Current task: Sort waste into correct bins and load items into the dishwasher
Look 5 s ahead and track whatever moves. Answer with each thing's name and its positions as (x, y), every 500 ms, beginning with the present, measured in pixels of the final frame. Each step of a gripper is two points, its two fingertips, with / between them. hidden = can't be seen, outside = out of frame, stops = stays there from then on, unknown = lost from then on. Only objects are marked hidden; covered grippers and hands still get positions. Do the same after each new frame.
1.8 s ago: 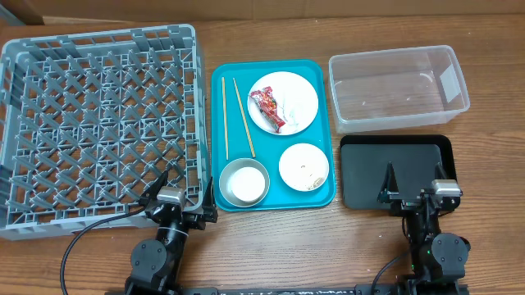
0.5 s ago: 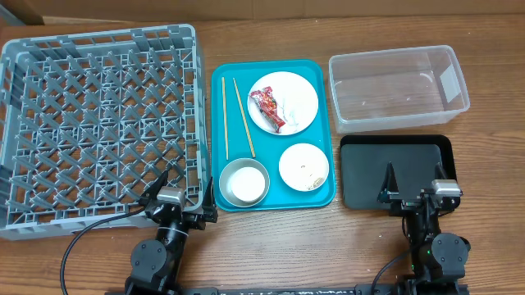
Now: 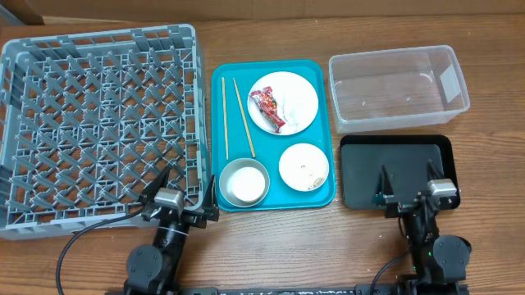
white cup: (247, 184) (247, 184) (247, 184) (247, 184) (249, 183) (249, 175) (262, 141) (293, 113) (295, 119) (284, 120) (276, 110)
robot's left gripper: (169, 167)/(212, 175) (160, 149)/(209, 162) (199, 128)/(243, 137) (144, 152)/(192, 136) (138, 162)/(187, 145) (138, 166)/(186, 149) (144, 158)/(192, 144) (246, 107)/(269, 119) (271, 118)/(270, 132) (272, 120)/(271, 133) (274, 121)/(274, 130)
robot's right gripper: (382, 166)/(427, 161) (386, 154)/(432, 140) (350, 109)/(384, 109) (259, 173)/(281, 167) (261, 177)/(270, 175) (266, 175)/(267, 175) (282, 138)/(282, 138) (314, 108)/(314, 108) (309, 108)/(309, 108) (295, 104)/(295, 104) (294, 100)/(293, 97)

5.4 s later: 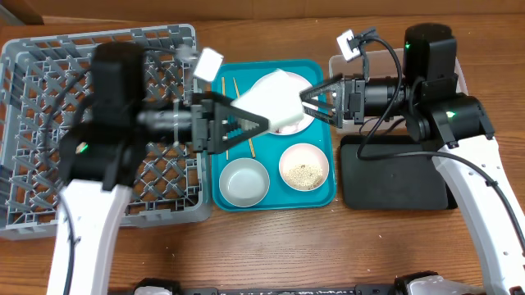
white cup: (269, 101) (212, 121) hidden (151, 188) (160, 191) (160, 191) hidden hidden hidden hidden hidden
red snack wrapper: hidden (267, 108) (267, 108) (267, 108) (267, 108) (267, 108) (267, 108) hidden (353, 101) (358, 104) (360, 101)
robot's left gripper: (257, 115)/(264, 123) (156, 178)/(183, 167) (141, 196)/(168, 183) (140, 207)/(167, 187) (124, 156)/(163, 133) (119, 122)/(173, 123) (122, 148)/(181, 163) stops
robot's right gripper: (294, 107)/(302, 97) (289, 136)/(321, 136) (282, 142)/(317, 139) (285, 142)/(320, 139) (285, 137)/(321, 132) (255, 121)/(292, 113) (267, 122)/(268, 122) (284, 97)/(284, 97) (342, 99)/(367, 103) (277, 101)/(303, 95) (296, 123)/(296, 123)

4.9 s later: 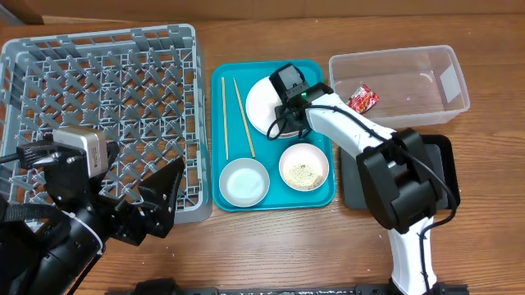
crumpled white napkin: hidden (336, 49) hidden hidden (375, 103) stops
pale pink bowl: (304, 167) (304, 167) (304, 167) (304, 167) (304, 167) (311, 166) (335, 160) (363, 159) (371, 158) (376, 155) (367, 161)
leftover rice: (304, 175) (304, 175) (304, 175) (304, 175) (305, 176) (312, 174) (340, 169) (374, 173) (380, 179) stops
robot's right gripper: (291, 121)/(299, 119) (308, 89)/(309, 89) (343, 110)/(367, 112) (277, 141)/(297, 136) (276, 163)/(290, 162) (286, 168)/(286, 168) (320, 148)/(320, 148) (355, 160)/(355, 160) (378, 151)/(378, 151) stops

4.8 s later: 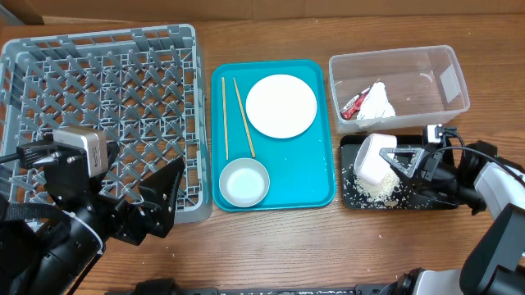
pale pink bowl: (375, 158) (356, 165) (331, 165) (306, 165) (301, 165) stops
robot's left gripper: (122, 147)/(181, 162) (122, 147)/(181, 162) (122, 147)/(181, 162) (122, 147)/(181, 162) (122, 147)/(181, 162) (122, 147)/(181, 162) (122, 147)/(181, 162) (122, 147)/(181, 162) (122, 147)/(181, 162) (159, 140)/(202, 145) (254, 154)/(285, 158)
robot's right gripper: (380, 153)/(380, 153) (354, 158)/(354, 158) (292, 168)/(292, 168) (275, 173)/(307, 164) (310, 132)/(358, 123) (440, 135)/(503, 142) (412, 156)/(461, 159) (402, 160)/(449, 163) (399, 164)/(444, 167) stops

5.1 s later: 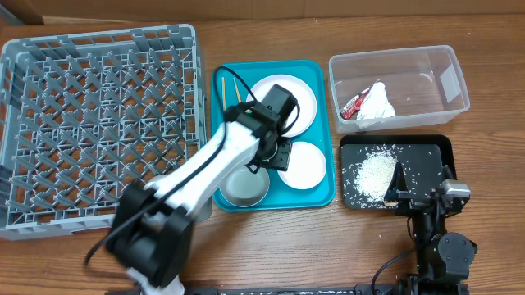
pale pink bowl: (301, 165) (301, 159) (272, 133) (139, 122) (64, 123) (89, 117) (106, 114) (99, 121) (112, 121) (133, 132) (137, 133)
robot's left gripper: (259, 158)/(282, 161) (276, 162)/(277, 162) (263, 133)/(263, 133) (93, 130)/(93, 130) (58, 128)/(58, 128) (103, 110)/(103, 110) (100, 111)/(100, 111) (88, 119)/(88, 119) (109, 115)/(114, 116) (120, 107)/(158, 115) (223, 105)/(249, 101)

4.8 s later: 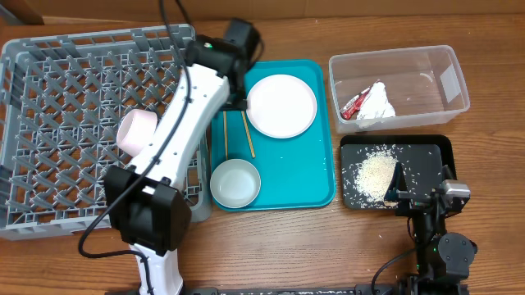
wooden chopstick: (244, 118) (244, 118) (244, 118) (232, 111) (221, 104) (206, 110) (194, 117) hidden hidden hidden hidden
robot's left gripper: (197, 104)/(233, 102) (237, 119)/(250, 116) (237, 131)/(249, 129) (240, 134)/(246, 133) (228, 126)/(228, 126) (180, 108)/(180, 107) (188, 105)/(218, 101) (222, 115)/(236, 116) (225, 127)/(231, 127) (213, 115)/(213, 115) (182, 108)/(186, 108)

